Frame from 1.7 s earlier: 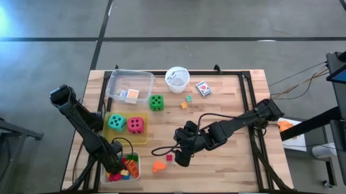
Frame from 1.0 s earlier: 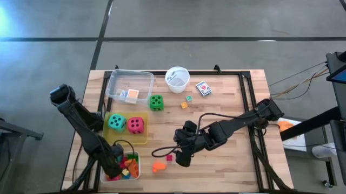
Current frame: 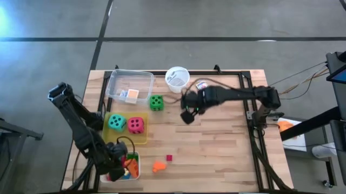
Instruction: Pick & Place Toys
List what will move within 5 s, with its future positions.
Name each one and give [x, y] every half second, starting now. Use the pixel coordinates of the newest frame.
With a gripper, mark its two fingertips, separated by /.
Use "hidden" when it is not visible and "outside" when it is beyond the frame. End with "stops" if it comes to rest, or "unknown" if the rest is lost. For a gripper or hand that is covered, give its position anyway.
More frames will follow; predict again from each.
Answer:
robot's left gripper: [121, 165]/[124, 172] [131, 156]/[136, 160] [145, 137]/[151, 138] [152, 119]/[158, 120] [152, 120]/[157, 121] stops
robot's right gripper: [188, 117]/[198, 109] [199, 99]/[207, 92] [202, 94]/[210, 88] [202, 92]/[211, 87] [199, 90]/[208, 85] [200, 92]/[208, 88] stops

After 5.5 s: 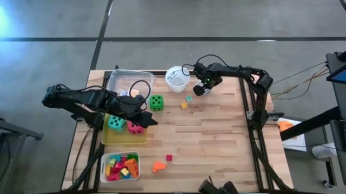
blue and white playing card box: [203, 88] [203, 88] [203, 88] [205, 89] [208, 89] [211, 88] [210, 95] [203, 106] [197, 110] [192, 111] [190, 111]
robot's left gripper: [152, 121]/[157, 123] [152, 122]/[157, 124] [152, 122]/[157, 124] [152, 122]/[157, 124] [152, 124]/[156, 125] [152, 123]/[157, 125] [161, 109]/[165, 108] [181, 111]/[184, 108] [187, 112]/[190, 108] [187, 118]/[190, 115] [188, 118]/[188, 117]
robot's right gripper: [202, 93]/[209, 88] [202, 97]/[210, 91] [202, 96]/[209, 92] [204, 94]/[211, 90] [208, 96]/[214, 91] [209, 94]/[215, 89] [211, 103]/[215, 97] [206, 117]/[209, 109] [198, 121]/[200, 112] [192, 121]/[194, 112] [192, 122]/[194, 112]

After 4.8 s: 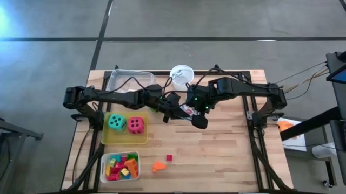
blue and white playing card box: [190, 111] [190, 111] [189, 109] [187, 107] [186, 104] [185, 101] [177, 94] [169, 87] [151, 85] [135, 84] [130, 81]
robot's left gripper: [188, 118]/[188, 117] [188, 117]/[189, 116] [187, 116]/[188, 115] [185, 113]/[185, 112] [184, 110]/[184, 109] [185, 108]/[185, 107] [182, 103]/[182, 103] [171, 94]/[172, 93] [150, 88]/[150, 87] [137, 88]/[137, 87] [133, 85]/[133, 84]
robot's right gripper: [192, 122]/[194, 113] [193, 122]/[195, 112] [193, 122]/[195, 109] [196, 112]/[199, 99] [199, 108]/[203, 96] [196, 103]/[198, 98] [199, 99]/[199, 98] [204, 97]/[204, 97] [205, 104]/[205, 104] stops

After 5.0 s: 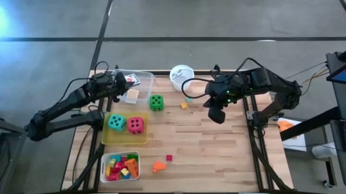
blue and white playing card box: [130, 81] hidden hidden hidden hidden [127, 88] [126, 90] [126, 92] [126, 93] stops
robot's left gripper: [133, 85]/[133, 84] [129, 82]/[130, 81] [127, 84]/[128, 83] [126, 88]/[127, 88] [124, 88]/[126, 89] [126, 91]/[128, 91] [124, 92]/[125, 93] [124, 96]/[125, 96] [124, 98]/[126, 99] [125, 98]/[126, 99] [122, 98]/[130, 100]

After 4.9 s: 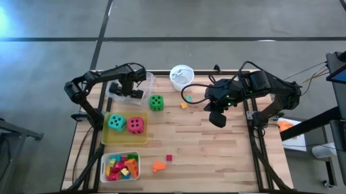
robot's left gripper: [122, 98]/[130, 100] [124, 97]/[133, 99] [126, 90]/[136, 92] [126, 89]/[135, 90] [139, 90]/[144, 90] [137, 89]/[137, 89] [137, 104]/[137, 104] [139, 116]/[140, 116] [138, 118]/[138, 118] [141, 120]/[141, 120] [141, 126]/[141, 126]
robot's right gripper: [205, 110]/[205, 110] [205, 110]/[205, 110] [205, 110]/[205, 110] [204, 110]/[204, 110] [204, 110]/[204, 110] [203, 106]/[203, 106] [201, 95]/[201, 95] [191, 101]/[191, 101] [186, 104]/[189, 101] [182, 105]/[188, 100] [179, 108]/[186, 104]

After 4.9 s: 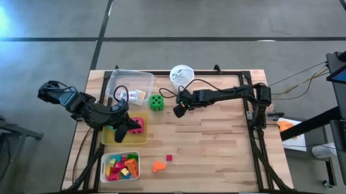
small orange die: hidden [184, 105] hidden hidden hidden hidden [187, 115] [186, 114] [185, 114] stops
robot's left gripper: [141, 126]/[141, 126] [141, 126]/[141, 126] [141, 126]/[141, 126] [141, 126]/[141, 126] [147, 120]/[147, 120] [158, 108]/[158, 108] [175, 112]/[175, 112] stops
robot's right gripper: [180, 108]/[186, 104] [181, 108]/[188, 104] [181, 107]/[187, 103] [183, 107]/[186, 105] [182, 108]/[185, 105] [183, 114]/[184, 110] [185, 118]/[185, 113] [184, 119]/[185, 113] [181, 118]/[182, 113] stops

